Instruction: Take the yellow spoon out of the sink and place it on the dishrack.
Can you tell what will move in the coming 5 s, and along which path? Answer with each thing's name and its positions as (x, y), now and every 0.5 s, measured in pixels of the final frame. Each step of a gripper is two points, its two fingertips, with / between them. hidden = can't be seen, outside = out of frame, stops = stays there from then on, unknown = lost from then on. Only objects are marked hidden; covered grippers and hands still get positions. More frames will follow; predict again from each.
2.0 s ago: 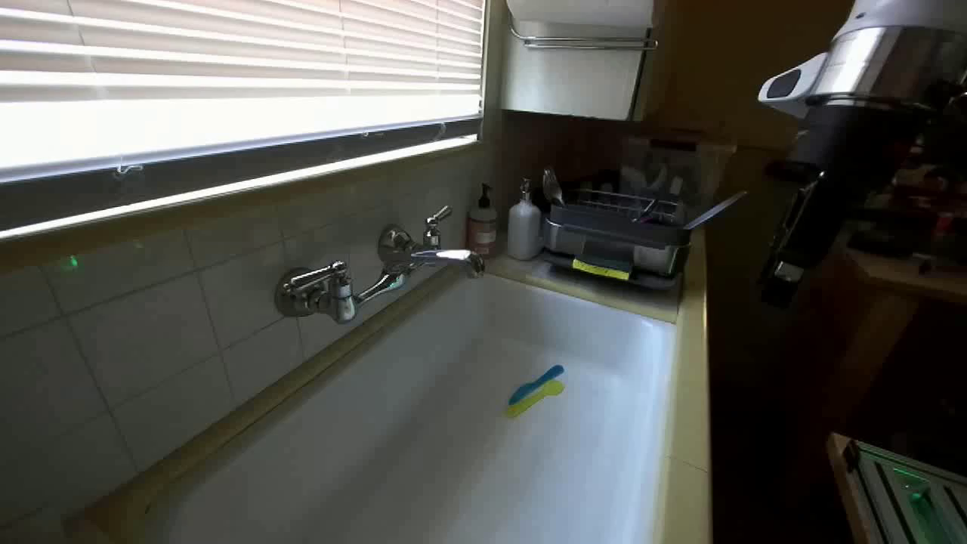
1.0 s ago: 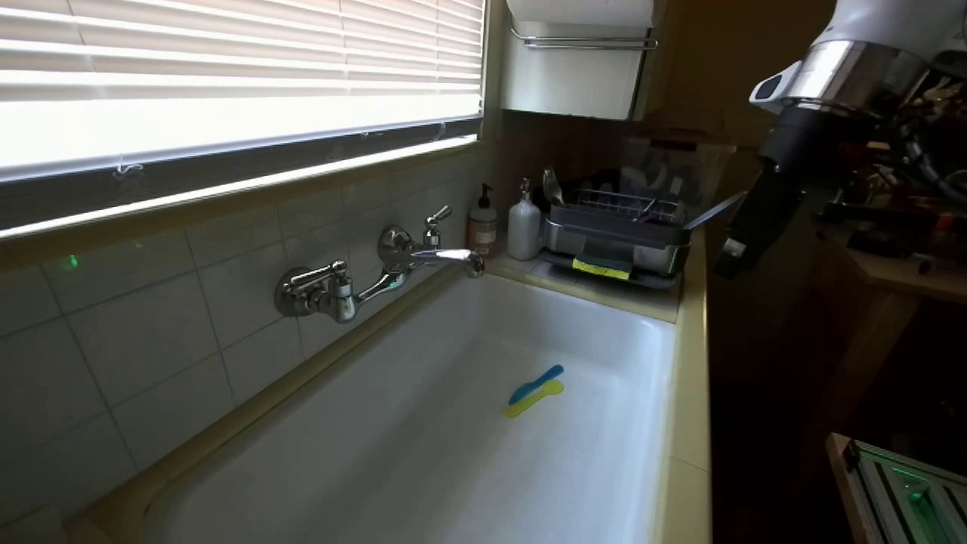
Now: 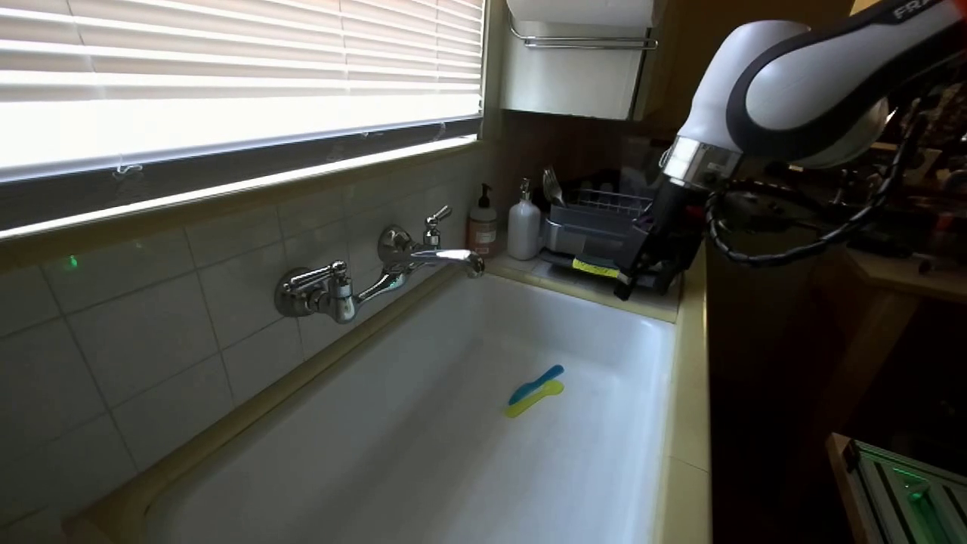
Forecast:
gripper: (656, 293)/(623, 299) (643, 319)/(607, 326) (635, 334)/(598, 340) (634, 336)/(594, 340) (607, 352)/(565, 352) (593, 355)/(552, 355) (589, 364)/(550, 364) (587, 379)/(548, 380) (578, 384)/(540, 386) (573, 387)/(533, 388) (570, 392)/(530, 391)

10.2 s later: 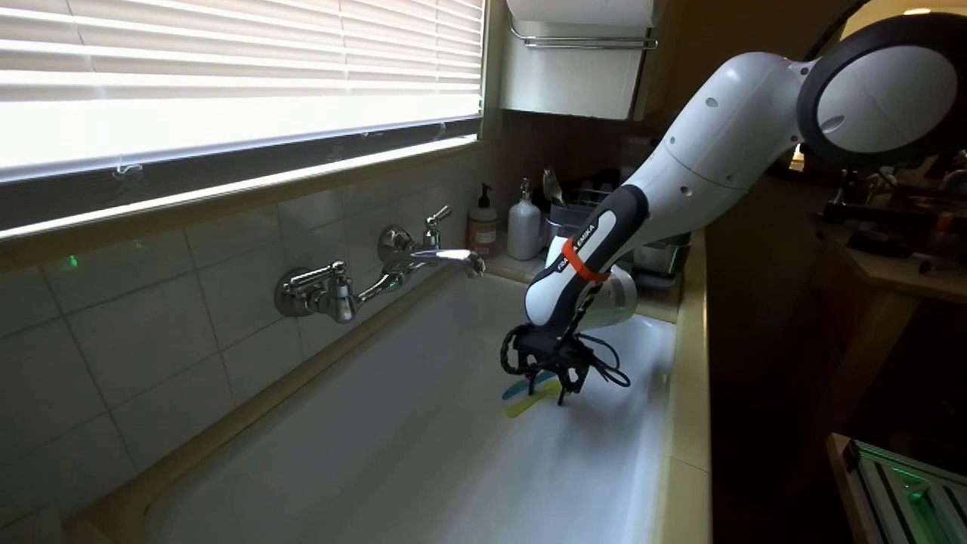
yellow plastic spoon: (533, 397) (538, 399) (537, 394) (537, 389) (537, 382) (540, 370) (552, 348) (568, 322) (581, 298) (594, 275) (600, 254)
gripper: (560, 403)/(533, 394) (546, 396)/(539, 394) (545, 397)/(539, 394) (541, 391)/(535, 389) (542, 381)/(535, 379) (544, 370)/(537, 367) (553, 344)/(546, 341) (576, 316)/(569, 312) (593, 291)/(587, 288) (601, 270)/(595, 267) (602, 246)/(596, 242)

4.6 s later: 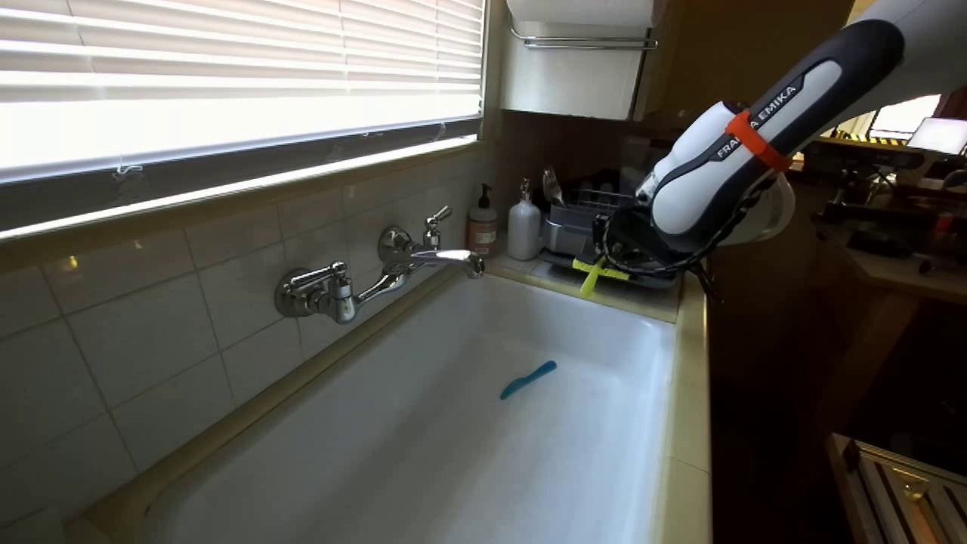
yellow plastic spoon: (597, 270) (601, 250) (604, 229) (610, 209) (626, 187) (645, 175) (652, 175) (649, 175) (644, 178) (636, 186) (633, 190)
gripper: (602, 266)/(595, 263) (602, 242)/(596, 238) (604, 224)/(599, 219) (614, 209)/(609, 204) (630, 184)/(625, 178) (660, 175)/(655, 170) (663, 174)/(657, 169) (664, 171)/(658, 167) (656, 168)/(651, 164) (650, 174)/(644, 171) (643, 180)/(637, 177)

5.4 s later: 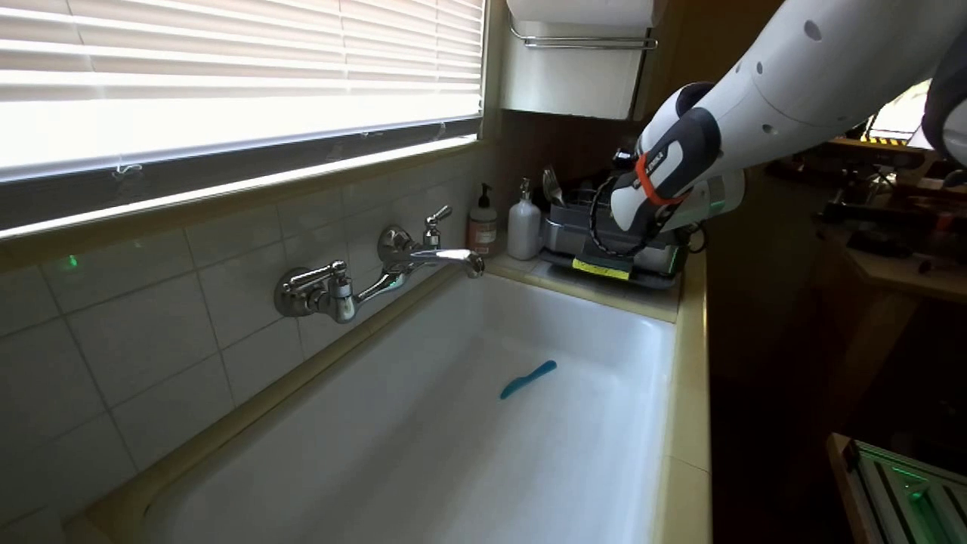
gripper: (636, 185)/(630, 182) (628, 187)/(621, 185) (620, 191)/(613, 189) (626, 192)/(609, 189) (637, 189)/(598, 182) (633, 184)/(593, 173) (629, 192)/(588, 181) (634, 207)/(591, 198) (643, 218)/(598, 214) (646, 236)/(604, 239) (646, 252)/(611, 261)

